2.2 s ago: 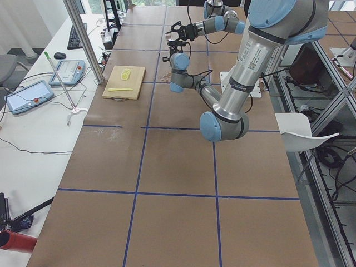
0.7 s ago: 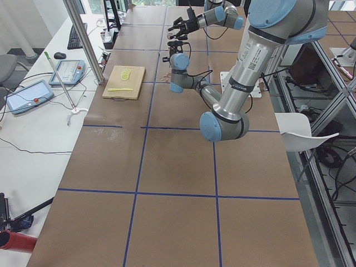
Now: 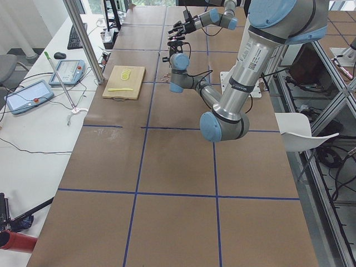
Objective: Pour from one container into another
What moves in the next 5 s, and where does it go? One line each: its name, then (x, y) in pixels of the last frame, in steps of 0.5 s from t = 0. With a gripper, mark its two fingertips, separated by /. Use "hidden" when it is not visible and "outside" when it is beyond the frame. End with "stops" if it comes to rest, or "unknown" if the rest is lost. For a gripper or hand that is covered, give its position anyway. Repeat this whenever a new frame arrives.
small clear glass beaker: (174, 35) (175, 38) (176, 42) (176, 43) hidden hidden hidden hidden hidden hidden hidden
robot's right gripper: (170, 39)/(169, 33) (172, 40)/(171, 36) (173, 45)/(172, 41) (173, 44)/(173, 41) (174, 45)/(174, 42) (175, 46)/(174, 42) (175, 47)/(175, 43) (176, 47)/(175, 43) (176, 47)/(175, 43) (177, 48)/(176, 42) (177, 47)/(176, 40)

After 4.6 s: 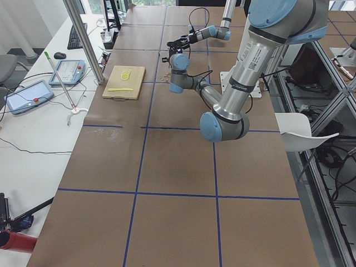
metal jigger: hidden hidden hidden hidden hidden hidden hidden hidden (159, 71) (156, 74) (152, 80)
robot's left gripper: (169, 59)/(172, 59) (169, 59)/(172, 59) (169, 59)/(172, 59) (169, 59)/(172, 59) (169, 59)/(172, 59) (168, 59)/(171, 59) (168, 59)/(171, 59) (163, 59)/(166, 59) (159, 69)/(162, 69) (151, 73)/(153, 71) (144, 78)/(145, 76)
robot's right gripper: (177, 48)/(176, 42) (177, 46)/(176, 40) (175, 41)/(173, 34) (166, 33)/(165, 26) (161, 22)/(160, 15) (166, 8)/(164, 2) (177, 3)/outside (180, 3)/outside stops

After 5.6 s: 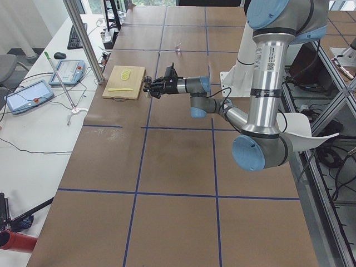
metal jigger: (148, 86) (151, 98) (154, 109) (158, 115) (162, 115) (166, 118) (171, 121) (174, 122) (175, 121) stops
robot's left gripper: (144, 90)/(145, 87) (145, 106)/(145, 103) (151, 119)/(152, 116) (153, 118)/(153, 115) (158, 119)/(158, 116) (163, 123)/(163, 120) (167, 125)/(167, 122) (171, 125)/(171, 122) stops

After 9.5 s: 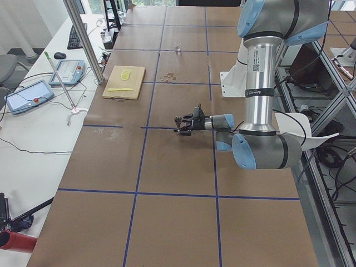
robot's left gripper: (174, 130)/(176, 122) (175, 130)/(177, 118) (174, 127)/(177, 115) (174, 119)/(177, 107) (170, 109)/(175, 98) (155, 106)/(164, 97) (133, 118)/(146, 113) (118, 140)/(134, 132) (125, 186)/(137, 169) (153, 207)/(158, 186) (149, 190)/(153, 170)

